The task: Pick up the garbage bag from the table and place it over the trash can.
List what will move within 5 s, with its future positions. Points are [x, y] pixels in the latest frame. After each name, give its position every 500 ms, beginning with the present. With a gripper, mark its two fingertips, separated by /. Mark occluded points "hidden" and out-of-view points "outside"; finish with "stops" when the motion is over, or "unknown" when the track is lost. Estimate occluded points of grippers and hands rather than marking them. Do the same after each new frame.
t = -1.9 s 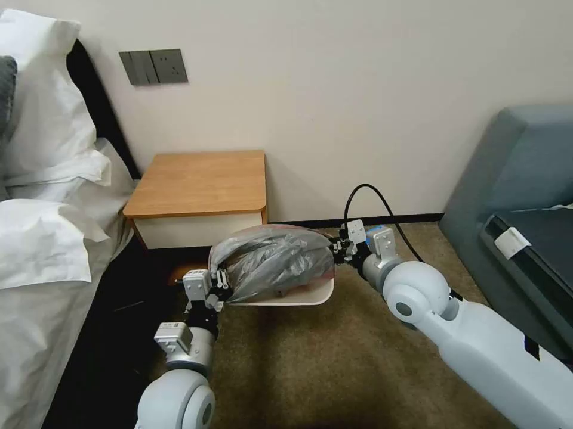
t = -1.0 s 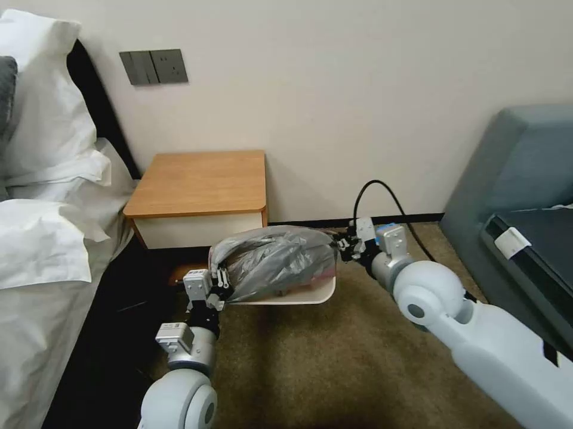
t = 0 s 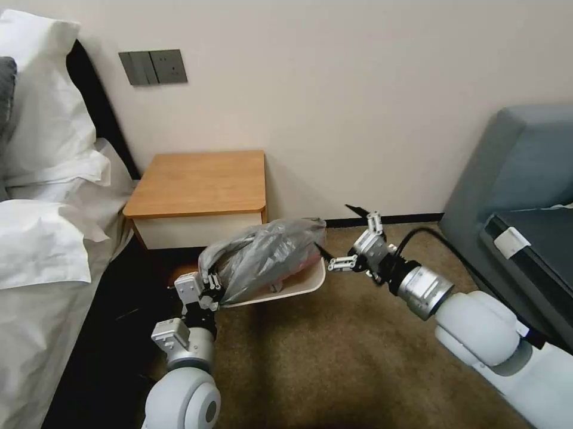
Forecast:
robot's right gripper: [345, 208]/[315, 246] [320, 226]/[306, 271] [318, 233]/[314, 276] [309, 235]/[307, 277] [304, 236]/[303, 269] [303, 243]/[303, 253] [307, 247]/[307, 247] [310, 252]/[310, 252] [317, 265]/[317, 266] [321, 274]/[321, 274] [321, 281]/[321, 281]

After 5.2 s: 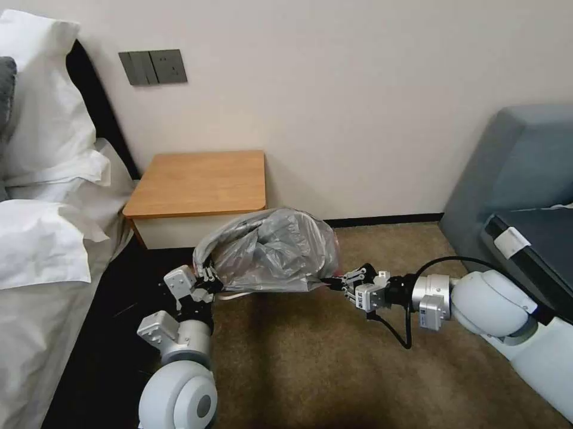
robot's right gripper: [321, 281]/[321, 282] [317, 280]/[317, 280] [313, 278]/[313, 278] [313, 272]/[313, 273] [329, 251]/[327, 277] [338, 245]/[335, 293] [368, 215]/[356, 240] [350, 222]/[341, 232] [338, 227]/[327, 239] [330, 233]/[321, 242] [322, 239]/[320, 242]

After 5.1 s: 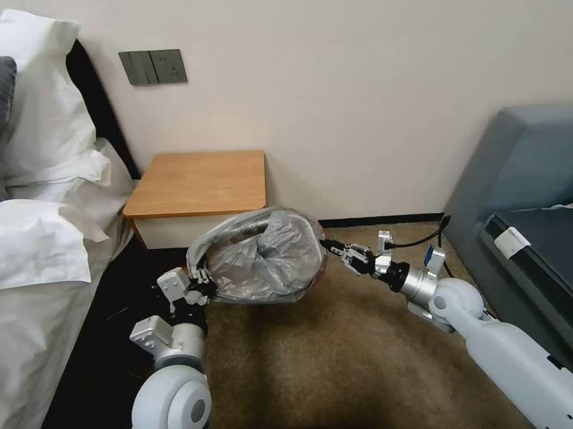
gray garbage bag: [259, 256] [258, 257] [257, 258] [257, 259] [256, 260] [256, 261] [255, 262] [255, 263] [254, 260] [257, 270] [261, 276]
cream trash can: [260, 264] [259, 265] [258, 265] [258, 266] [257, 267] [257, 267] [256, 268] [256, 269] [255, 267] [258, 276] [262, 281]
robot's left gripper: [200, 253]/[202, 252] [199, 251]/[201, 250] [200, 252]/[202, 251] [200, 254]/[202, 253] [199, 255]/[201, 254] [199, 255]/[201, 254] [199, 255]/[201, 254] [198, 256]/[200, 255] [198, 256]/[200, 255] [203, 267]/[205, 266] [209, 271]/[211, 270]
robot's right gripper: [322, 241]/[321, 242] [321, 245]/[321, 245] [316, 246]/[316, 246] [309, 246]/[309, 246] [305, 248]/[305, 248] [301, 249]/[301, 249] [299, 251]/[299, 251] [299, 251]/[299, 251] [340, 241]/[331, 250] [348, 226]/[336, 250] [311, 262]/[311, 266]

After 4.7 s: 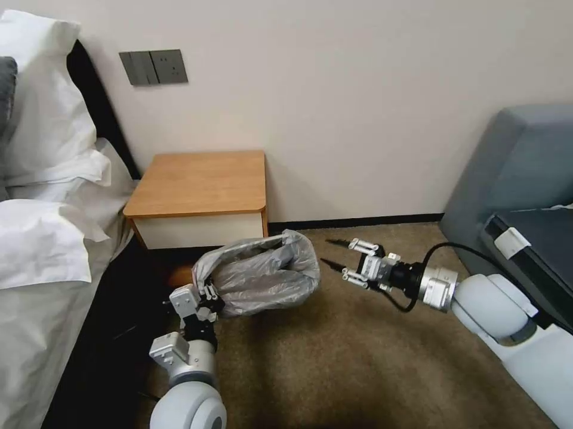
gray garbage bag: [259, 273] [263, 277] [274, 286] [275, 286] [274, 284] stops
cream trash can: [260, 279] [264, 282] [275, 291] [276, 291] [275, 289] stops
robot's left gripper: [205, 270]/[207, 269] [211, 270]/[213, 270] [228, 276]/[230, 275] [224, 272]/[226, 272] [225, 271]/[227, 271] [226, 270]/[228, 270] [226, 268]/[228, 267] [227, 268]/[229, 268] [226, 268]/[228, 267] [223, 267]/[226, 266] [221, 269]/[224, 269]
robot's right gripper: [329, 242]/[324, 260] [313, 272]/[313, 272] [295, 278]/[295, 278] [287, 288]/[287, 288] [282, 285]/[282, 285] [266, 287]/[266, 287] [267, 284]/[267, 284] [263, 276]/[263, 277] [261, 274]/[261, 274] [258, 268]/[258, 268] [259, 276]/[259, 276]

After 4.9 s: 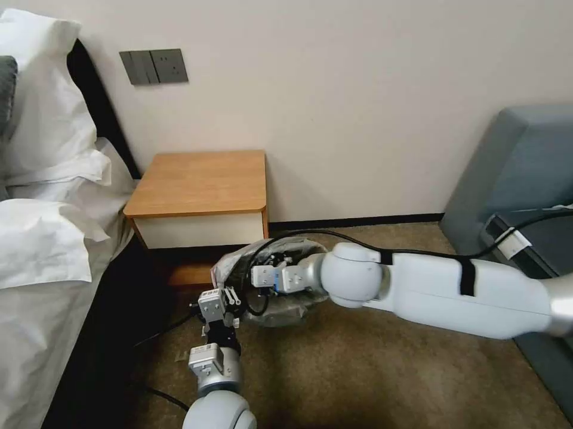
gray garbage bag: [271, 282] [273, 282] [279, 285] [287, 291] [295, 297] [304, 303] [309, 308] [310, 313] [307, 309] [306, 301] [305, 297]
cream trash can: [272, 287] [273, 288] [279, 290] [287, 295] [295, 301] [303, 308] [308, 312] [309, 316] [306, 313] [304, 308] [304, 305]
robot's left gripper: [222, 269]/[224, 268] [219, 269]/[221, 268] [226, 277]/[228, 276] [232, 283]/[234, 282] [252, 294]/[254, 294] [262, 295]/[264, 295] [264, 302]/[266, 302] [265, 305]/[266, 304] [258, 304]/[273, 299] [249, 308]/[281, 297] [248, 306]/[281, 294]
robot's right gripper: [254, 276]/[254, 276] [285, 266]/[285, 266] [330, 198]/[330, 198] [411, 194]/[392, 200] [440, 210]/[389, 218] [427, 223]/[374, 231] [422, 223]/[370, 231] [420, 224]/[368, 232] [417, 226]/[365, 233] stops

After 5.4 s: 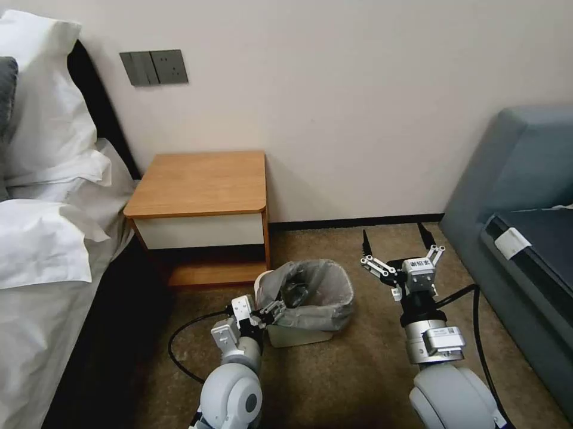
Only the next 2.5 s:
robot's left gripper: [246, 303]/[279, 291] [247, 292]/[281, 280] [216, 235]/[246, 220] [147, 202]/[189, 191] [102, 249]/[160, 246] [105, 257]/[162, 254]
robot's right gripper: [418, 224]/[365, 233] [418, 224]/[364, 233] [417, 223]/[363, 231] [444, 211]/[381, 221] [482, 239]/[418, 243] [482, 256]/[420, 259]

